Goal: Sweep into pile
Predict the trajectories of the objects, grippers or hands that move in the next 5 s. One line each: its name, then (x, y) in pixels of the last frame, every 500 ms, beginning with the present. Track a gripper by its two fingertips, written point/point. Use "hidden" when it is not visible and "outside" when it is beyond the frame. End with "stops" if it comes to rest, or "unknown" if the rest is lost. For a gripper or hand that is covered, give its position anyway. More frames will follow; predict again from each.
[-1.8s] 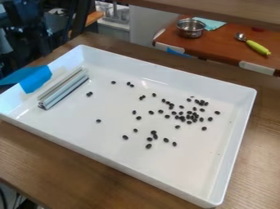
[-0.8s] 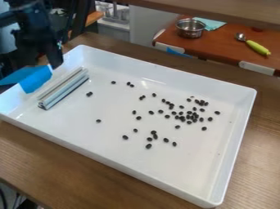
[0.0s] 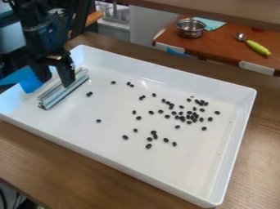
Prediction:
silver aluminium bar: (63, 88) (63, 88) (63, 88) (63, 88) (63, 87) (73, 93) (85, 100) (101, 108) (118, 119) (138, 130) (145, 129)
black robot gripper: (45, 81)/(68, 86) (51, 85)/(65, 90) (49, 86)/(66, 92) (47, 88)/(66, 94) (50, 88)/(63, 93) (59, 93)/(73, 98) (72, 99)/(87, 105) (89, 108)/(104, 113) (105, 120)/(120, 125) (124, 130)/(140, 135) (130, 129)/(146, 134)

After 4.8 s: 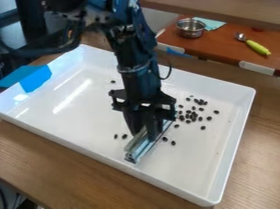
silver aluminium bar: (151, 135) (130, 112) (92, 62) (84, 64) (88, 74) (99, 84) (106, 88) (118, 96) (143, 106) (166, 113) (191, 120)
black beans: (172, 116) (172, 116) (172, 116) (172, 116) (172, 116) (172, 116) (173, 116) (174, 117) (177, 119) (182, 121) (194, 126)
black robot gripper: (136, 135)/(154, 140) (115, 113)/(130, 118) (76, 62)/(91, 67) (70, 64)/(83, 68) (75, 74)/(88, 79) (87, 83)/(99, 88) (94, 87)/(106, 93) (107, 96)/(120, 101) (132, 105)/(146, 110) (155, 112)/(170, 118) (176, 122)/(193, 126)

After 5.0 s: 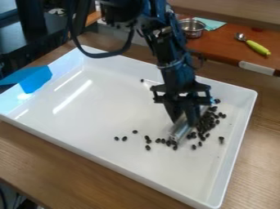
silver aluminium bar: (191, 120) (195, 114) (148, 94) (112, 95) (106, 111) (108, 120) (120, 125) (145, 132) (176, 137) (193, 138) (169, 112)
black beans: (194, 126) (200, 129) (202, 130) (202, 130) (202, 130) (202, 128) (203, 127) (205, 128) (209, 128) stops
black robot gripper: (176, 122)/(193, 126) (180, 118)/(196, 120) (134, 97)/(149, 101) (99, 97)/(113, 103) (94, 112)/(108, 118) (97, 121)/(112, 127) (110, 127)/(125, 132) (135, 134)/(153, 137) (167, 140)/(186, 142) (185, 143)/(205, 143) (160, 116)/(179, 116)

